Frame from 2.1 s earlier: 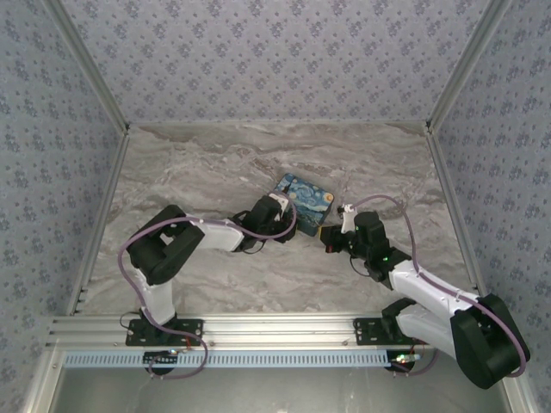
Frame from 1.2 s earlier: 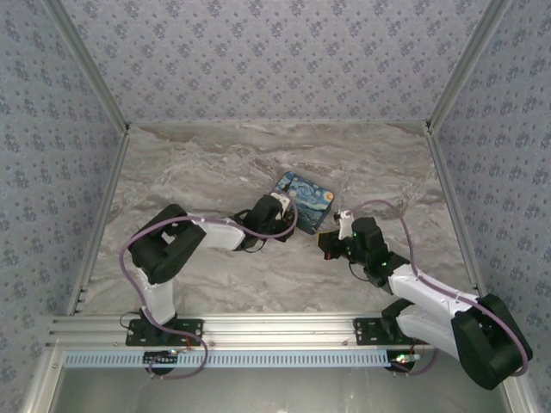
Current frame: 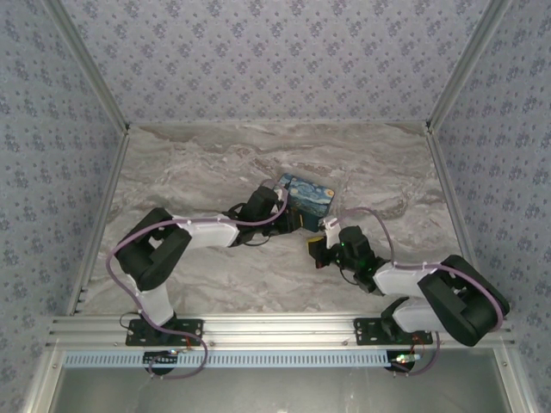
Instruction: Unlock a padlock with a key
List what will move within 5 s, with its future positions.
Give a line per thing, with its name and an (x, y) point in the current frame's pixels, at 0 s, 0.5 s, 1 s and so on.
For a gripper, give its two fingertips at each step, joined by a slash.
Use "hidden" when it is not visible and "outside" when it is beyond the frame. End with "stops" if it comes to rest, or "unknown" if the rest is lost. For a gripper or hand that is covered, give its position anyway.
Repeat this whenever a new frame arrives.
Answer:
Starry Night tin box: (304, 202) (303, 203) (303, 202) (303, 202) (303, 201) (302, 201) (299, 202) (291, 203) (287, 202) stops
robot's right gripper: (307, 241)/(308, 241) (308, 237)/(308, 237) (308, 235)/(308, 234) (307, 230)/(307, 230) (305, 230)/(306, 230) (305, 228)/(306, 227) (305, 226)/(305, 226) (304, 225)/(305, 225) (303, 225)/(303, 225) (301, 222)/(301, 222) (297, 222)/(297, 222)

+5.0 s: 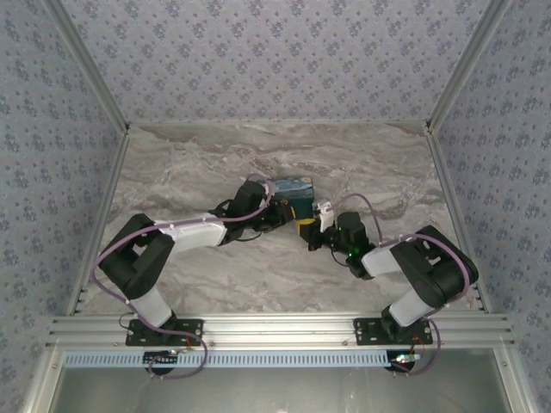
Starry Night tin box: (284, 200) (283, 200) (284, 198) (285, 196) (285, 195) (282, 197) (277, 200) (274, 202) (271, 205) stops
small blue padlock: hidden hidden hidden hidden hidden hidden (281, 224) (278, 225) (273, 228) stops
small silver key: hidden hidden hidden hidden hidden hidden (288, 230) (285, 230) (279, 234) stops
robot's left gripper: (291, 216)/(295, 214) (290, 216)/(294, 214) (291, 214)/(295, 212) (291, 213)/(295, 211) (291, 211)/(295, 208) (288, 223)/(296, 219) (275, 220)/(287, 214) (255, 199)/(267, 197) (236, 218)/(247, 213) (254, 231)/(260, 223) (267, 235)/(270, 229)
robot's right gripper: (297, 222)/(298, 222) (295, 221)/(296, 221) (296, 218)/(296, 218) (295, 215)/(295, 215) (295, 213)/(295, 213) (292, 222)/(293, 222) (289, 227)/(289, 227) (285, 229)/(285, 229) (281, 233)/(281, 233) (276, 235)/(276, 235) (275, 235)/(275, 235)

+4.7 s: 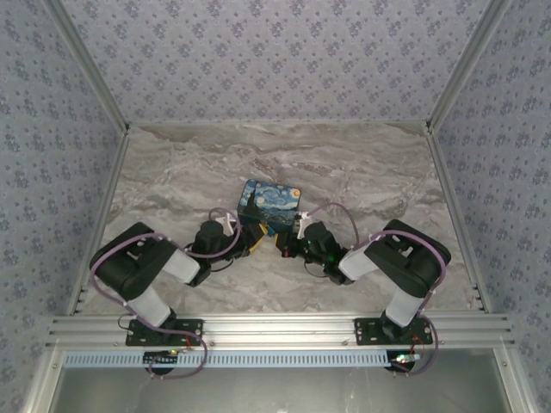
robot's left gripper: (262, 235)/(267, 229) (268, 232)/(271, 226) (270, 232)/(273, 226) (271, 230)/(272, 226) (271, 229)/(272, 227) (271, 228)/(272, 227) (271, 226)/(272, 225) (271, 225)/(271, 224) (272, 223)/(273, 222) stops
robot's right gripper: (275, 235)/(275, 235) (275, 235)/(275, 235) (273, 234)/(274, 234) (273, 234)/(273, 234) (272, 234)/(274, 235) (277, 232)/(289, 230) (283, 236)/(307, 214) (286, 244)/(303, 219) (287, 243)/(297, 224) (280, 240)/(287, 225) (277, 234)/(281, 226)

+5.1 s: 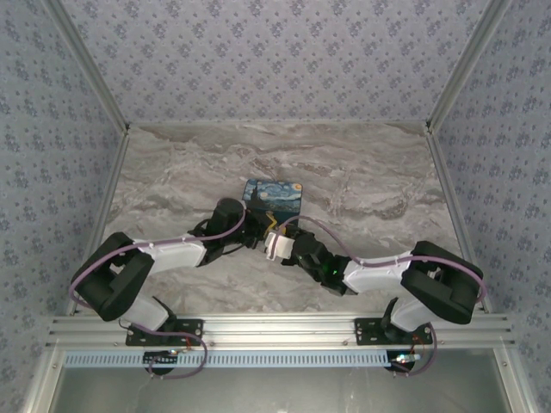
robot's left gripper: (274, 222)/(274, 221) (274, 222)/(274, 221) (273, 222)/(274, 221) (273, 222)/(273, 221) (271, 223)/(272, 222) (265, 226)/(272, 211) (222, 189)/(232, 170) (221, 182)/(242, 173) (239, 204)/(257, 197) (241, 205)/(255, 200) (239, 207)/(252, 201)

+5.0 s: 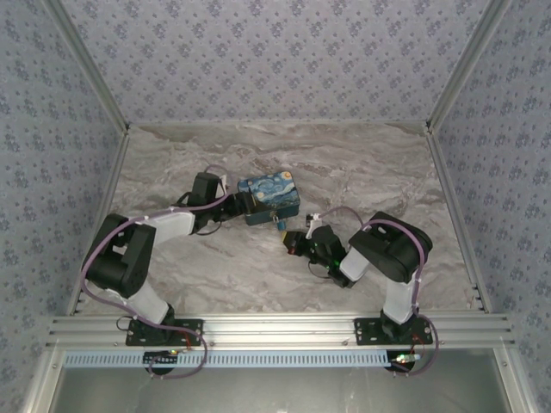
small blue padlock: (281, 225) (274, 226) (271, 226) (271, 226) (270, 226) (269, 226) (269, 228) (270, 229) (272, 231) (274, 230) (279, 225)
small silver key: (283, 232) (272, 233) (265, 232) (265, 231) (264, 231) (263, 231) (264, 233) (266, 236) (268, 238) (270, 237) (277, 231)
robot's right gripper: (284, 233)/(284, 233) (286, 231)/(296, 232) (281, 220)/(298, 220) (272, 221)/(287, 222) (262, 219)/(275, 219) (263, 218)/(273, 219) (267, 220)/(274, 221) (269, 222)/(274, 222) (273, 224)/(275, 224) (276, 224)/(277, 224) (283, 218)/(283, 218)

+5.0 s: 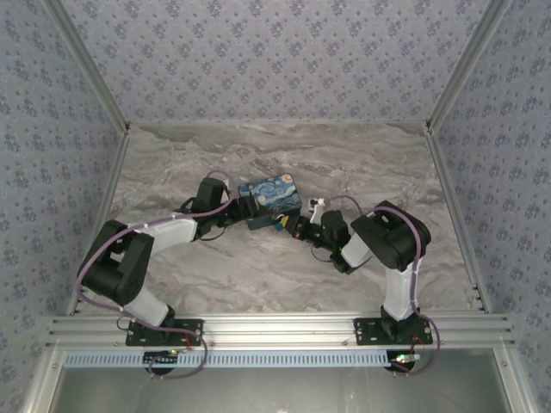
small blue padlock: (279, 225) (290, 222) (301, 219) (325, 237) (331, 265) (329, 268) (327, 267) stops
small silver key: (277, 231) (288, 229) (300, 226) (323, 245) (331, 273) stops
robot's left gripper: (242, 212)/(256, 206) (241, 212)/(255, 205) (235, 214)/(251, 207) (207, 197)/(230, 189) (181, 198)/(207, 189) (179, 201)/(206, 191) (181, 202)/(208, 193) (183, 204)/(209, 195) (182, 206)/(209, 196) (177, 205)/(206, 197) (170, 201)/(201, 197)
robot's right gripper: (283, 218)/(284, 218) (294, 216)/(294, 216) (306, 213)/(307, 213) (327, 230)/(328, 230) (332, 257)/(333, 257) (329, 260)/(330, 260) (321, 256)/(325, 256) (325, 239)/(334, 239) (353, 215)/(376, 216) (381, 213)/(412, 221) (375, 211)/(405, 216)

